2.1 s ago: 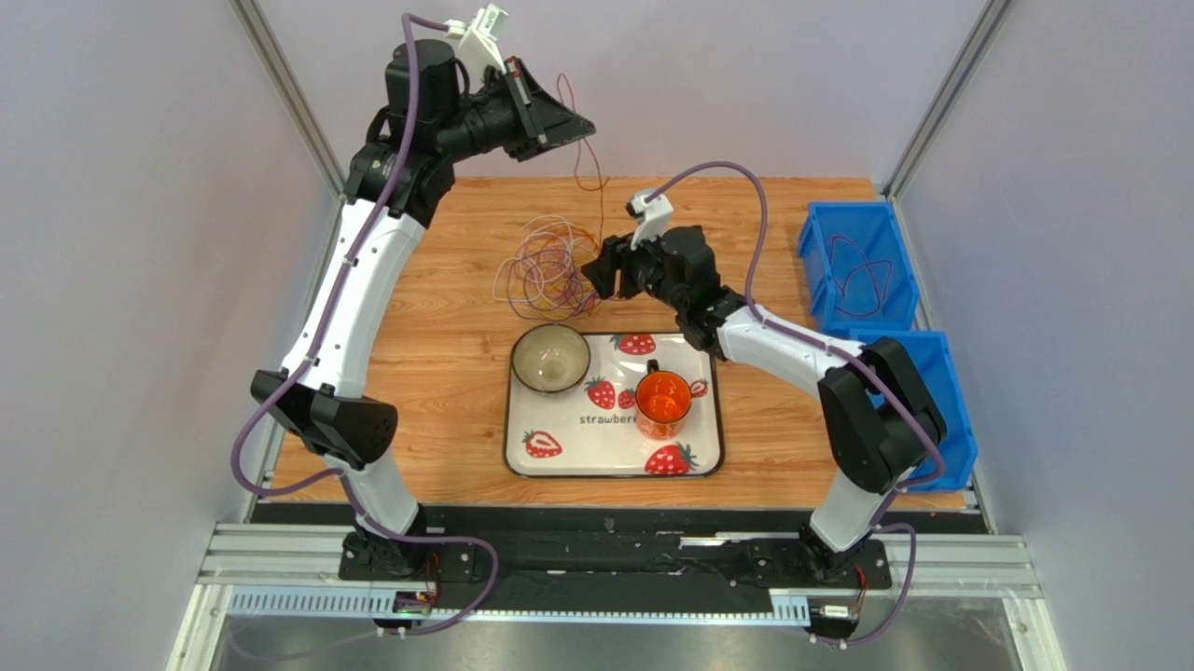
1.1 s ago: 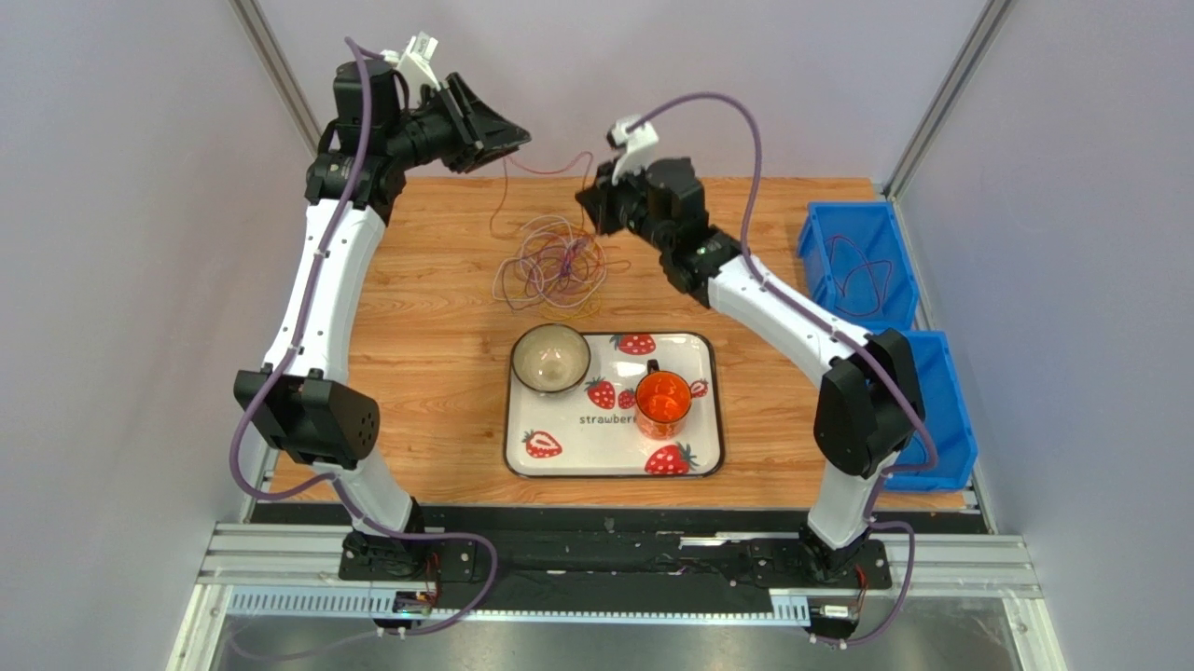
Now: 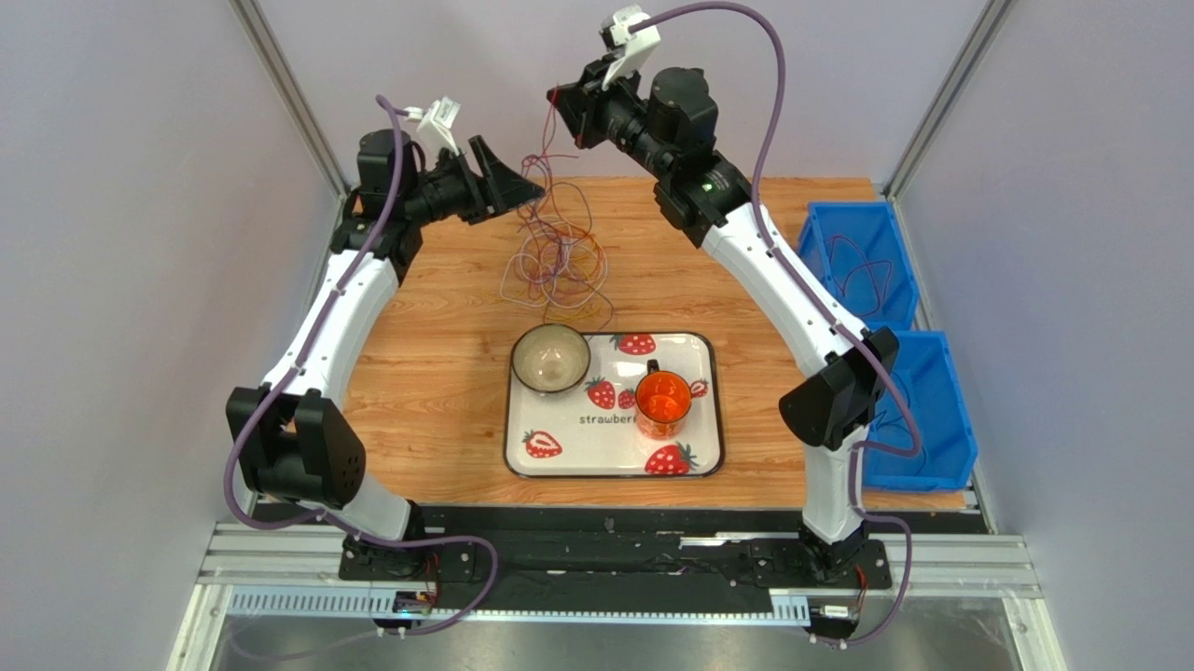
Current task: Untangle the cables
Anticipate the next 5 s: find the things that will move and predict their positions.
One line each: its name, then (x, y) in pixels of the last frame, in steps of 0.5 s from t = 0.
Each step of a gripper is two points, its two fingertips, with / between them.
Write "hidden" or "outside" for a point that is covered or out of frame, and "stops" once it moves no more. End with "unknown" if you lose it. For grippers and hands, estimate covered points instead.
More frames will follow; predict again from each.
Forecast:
red cable: (560, 201) (563, 205) (569, 204) (566, 203) (577, 190) (606, 154) (601, 159) (602, 164) (658, 138) (710, 125) (775, 126)
dark purple cable: (556, 246) (558, 257) (559, 258) (560, 260) (557, 263) (549, 260) (539, 280) (517, 308) stops
robot's left gripper: (524, 198)/(544, 191) (536, 194)/(562, 192) (529, 175)/(566, 184) (536, 164)/(568, 173) (552, 187)/(571, 190) (520, 186)/(529, 186) (484, 242)/(517, 235) (468, 221)/(503, 214) (477, 221)/(518, 212) (430, 248)/(471, 231) (385, 276)/(420, 251)
robot's right gripper: (551, 94)/(551, 94) (549, 105)/(549, 105) (550, 100)/(550, 100) (548, 103)/(548, 103) (562, 66)/(562, 66) (614, 16)/(614, 16) (618, 35)/(618, 35) (631, 46)/(631, 46) outside outside outside

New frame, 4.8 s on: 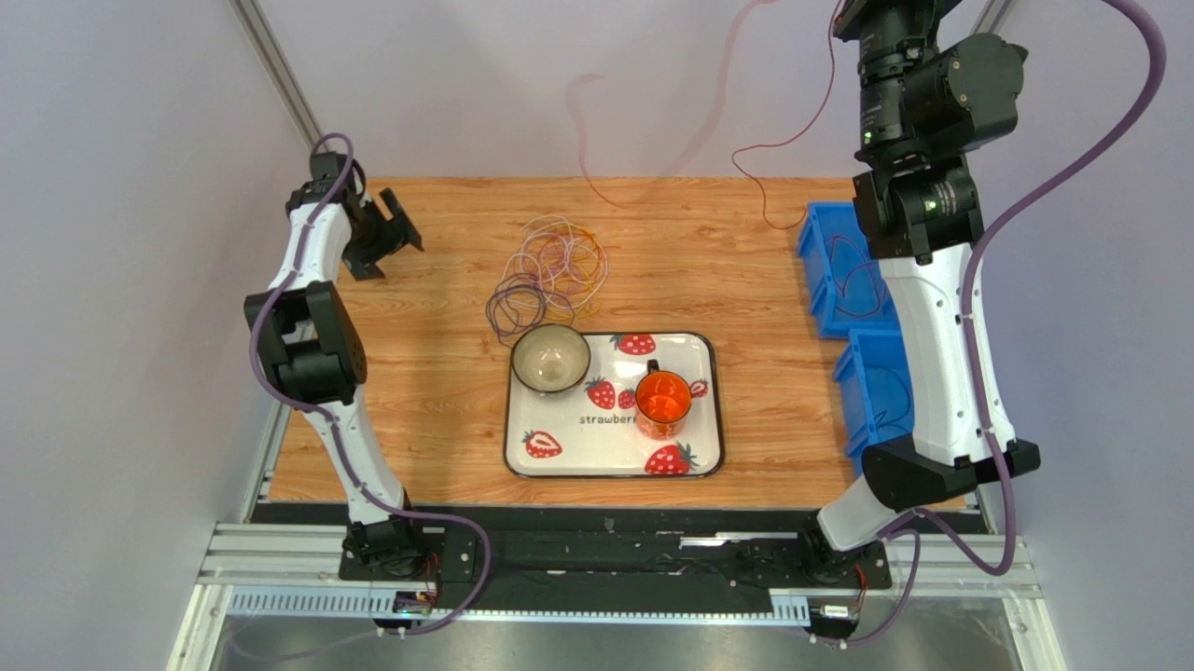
red cable: (728, 121) (852, 134) (850, 154) (880, 158) (905, 167) (889, 191) (882, 207) (871, 231) (865, 243) (861, 248) (859, 252)
robot's left gripper: (388, 273)/(423, 248) (394, 274)/(426, 248) (412, 256)/(446, 230) (427, 337)/(468, 323) (439, 357)/(483, 349) stops
robot's right gripper: outside outside outside outside outside (996, 32)/(996, 32) (983, 53)/(983, 53) (958, 109)/(958, 109) (929, 139)/(929, 139) (912, 163)/(912, 163) (902, 181)/(908, 183)

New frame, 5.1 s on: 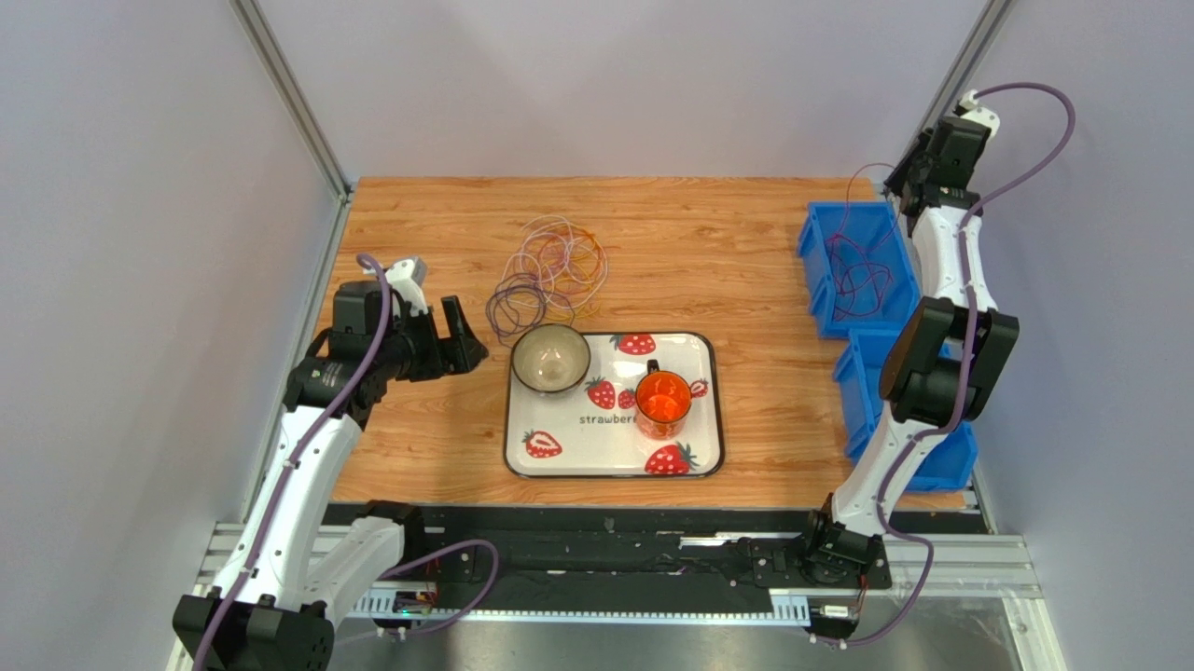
robot's left gripper: (442, 358)/(485, 351) (442, 358)/(485, 351) (441, 358)/(485, 351) (441, 358)/(485, 351) (439, 358)/(483, 351) (442, 309)/(487, 297) (468, 251)/(506, 240) (478, 248)/(512, 241) (488, 251)/(516, 249) (493, 257)/(519, 255) (497, 256)/(521, 254)
robot's right gripper: (902, 175)/(911, 181) (894, 190)/(906, 198) (859, 189)/(862, 191) (807, 203)/(814, 209) (670, 249)/(710, 256) (650, 284)/(688, 294) (646, 344)/(683, 350) (646, 374)/(683, 377) (644, 384)/(681, 386) stops

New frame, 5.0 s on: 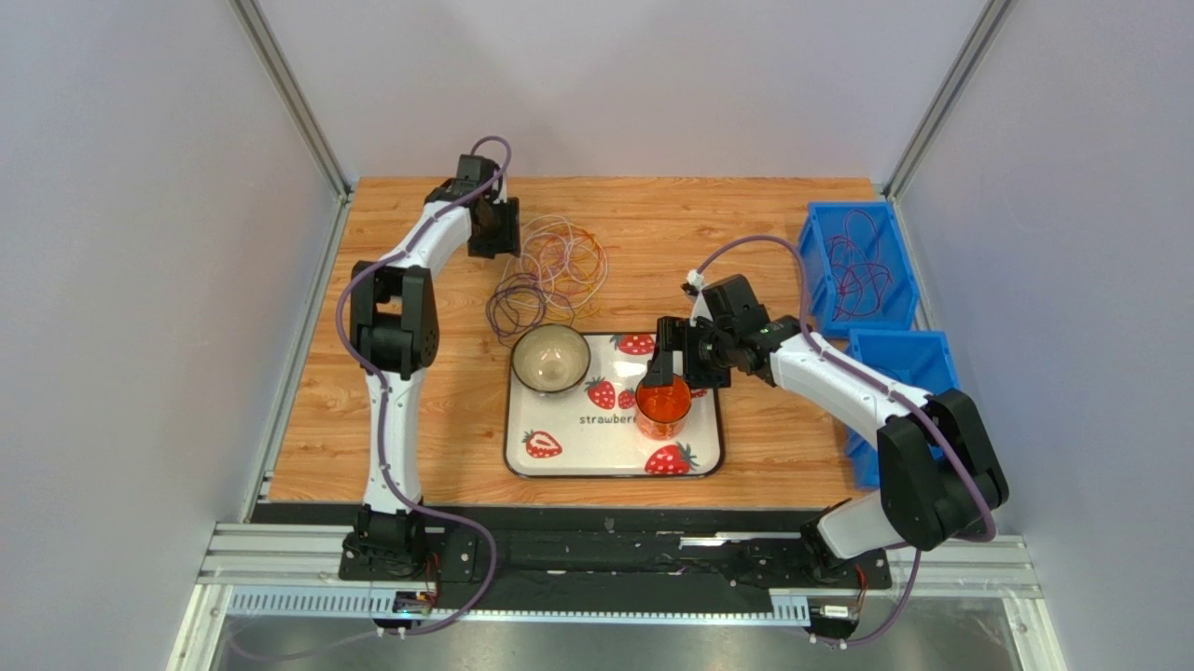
white cable: (552, 263) (552, 263) (552, 263) (552, 263) (550, 255) (545, 231) (540, 218) (540, 229) (541, 243) (532, 246) (528, 246)
robot's left gripper: (497, 256)/(521, 254) (506, 262)/(517, 261) (508, 258)/(516, 258) (510, 261)/(510, 261) (511, 261)/(511, 261) (508, 164)/(508, 164) (504, 126)/(504, 126) (508, 167)/(508, 167) (516, 196)/(516, 196) (492, 201)/(492, 201) (485, 204)/(485, 204)
robot's right gripper: (644, 385)/(681, 386) (644, 385)/(681, 386) (646, 385)/(683, 386) (646, 384)/(683, 385) (649, 385)/(686, 386) (647, 346)/(686, 346) (634, 295)/(671, 290) (581, 249)/(618, 236) (573, 254)/(608, 238) (584, 292)/(612, 272) (565, 294)/(589, 270)

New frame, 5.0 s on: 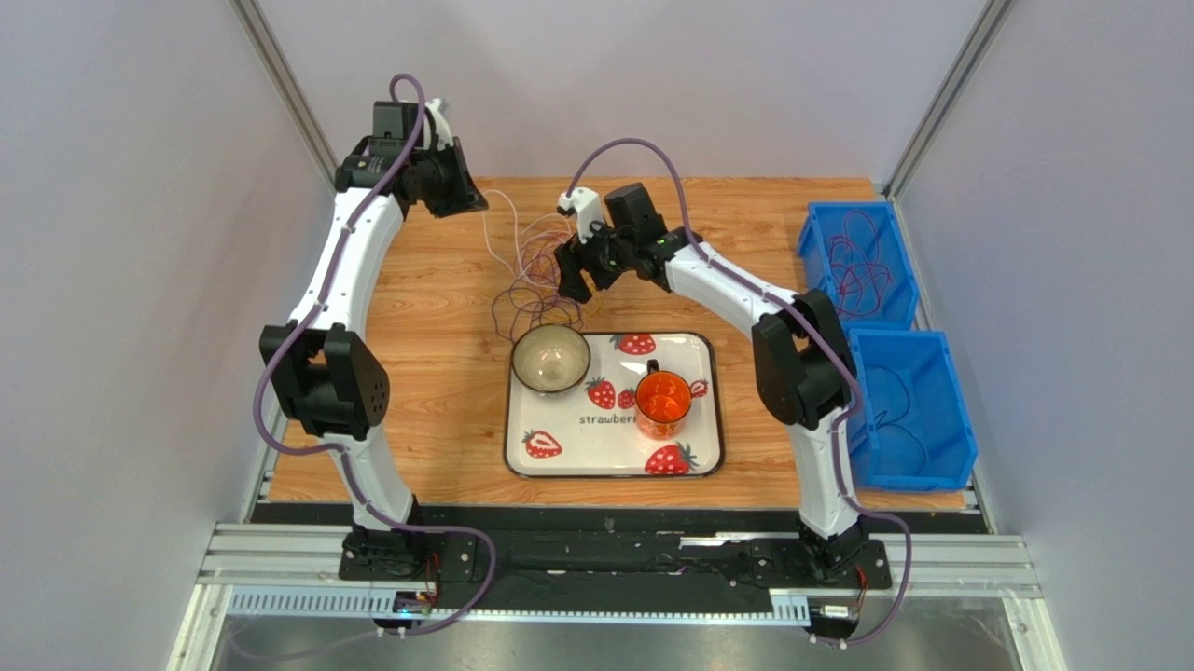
white cable: (528, 246) (524, 248) (522, 248) (521, 248) (525, 237) (530, 228) (552, 252) (565, 270) stops
robot's left gripper: (484, 204)/(484, 204) (478, 206)/(478, 206) (475, 207)/(475, 207) (473, 208)/(473, 208) (472, 210)/(472, 210) (471, 212)/(471, 212) (486, 211)/(486, 211) (484, 236)/(484, 236) (477, 241)/(491, 235) (472, 228)/(488, 223) (471, 226)/(487, 221)
robot's right gripper: (562, 292)/(585, 269) (550, 301)/(569, 278) (543, 301)/(561, 278) (543, 296)/(547, 291) (559, 276)/(559, 276) (548, 130)/(548, 130) (540, 90)/(540, 90) outside (638, 167)/(659, 168) (639, 230)/(666, 235) (636, 255)/(660, 259)

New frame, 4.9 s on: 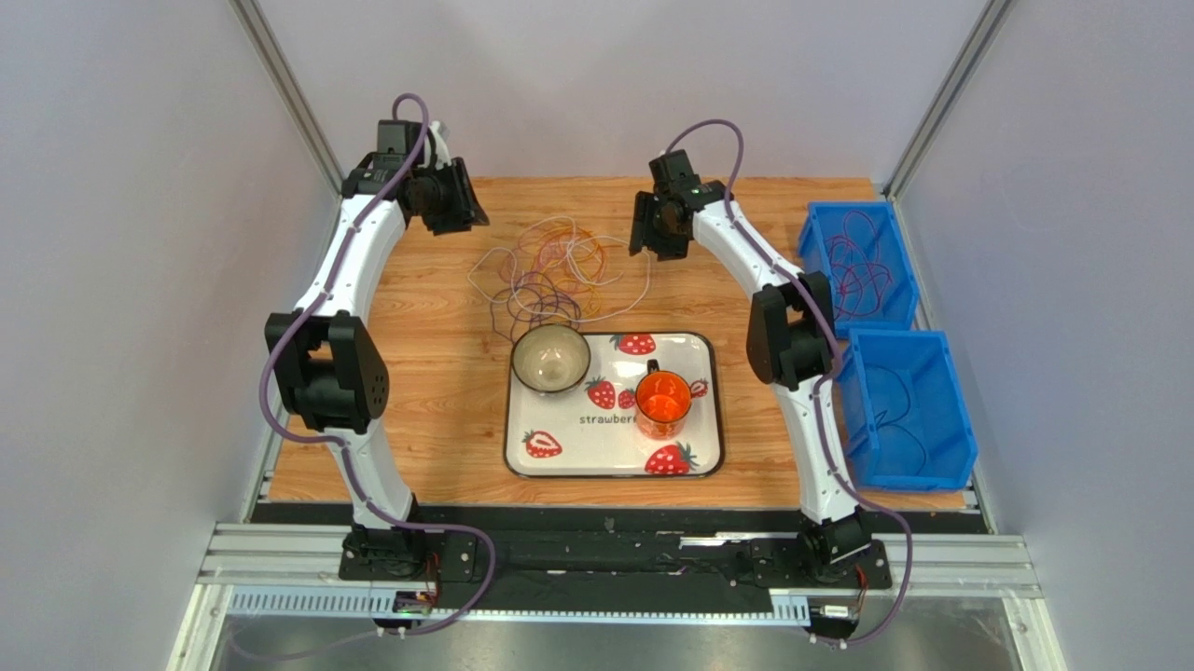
white cable: (562, 270) (562, 270) (560, 270) (570, 238) (619, 141) (652, 154) (646, 134) (649, 140) (650, 148) (648, 153) (653, 186)
robot's left gripper: (471, 226)/(487, 220) (471, 226)/(487, 221) (472, 226)/(487, 221) (481, 221)/(503, 215) (517, 209)/(543, 204) (569, 258)/(594, 245) (616, 284)/(640, 274) (617, 278)/(644, 272) (615, 286)/(641, 280) (639, 303)/(639, 303) (633, 259)/(633, 259)
robot's right gripper: (635, 253)/(660, 258) (639, 265)/(655, 268) (643, 269)/(643, 269) (635, 184)/(635, 184) (660, 42)/(660, 42) (663, 53)/(663, 53) (682, 48)/(682, 48) (683, 49)/(683, 49) (682, 51)/(682, 51) (681, 53)/(681, 53) (697, 93)/(697, 93)

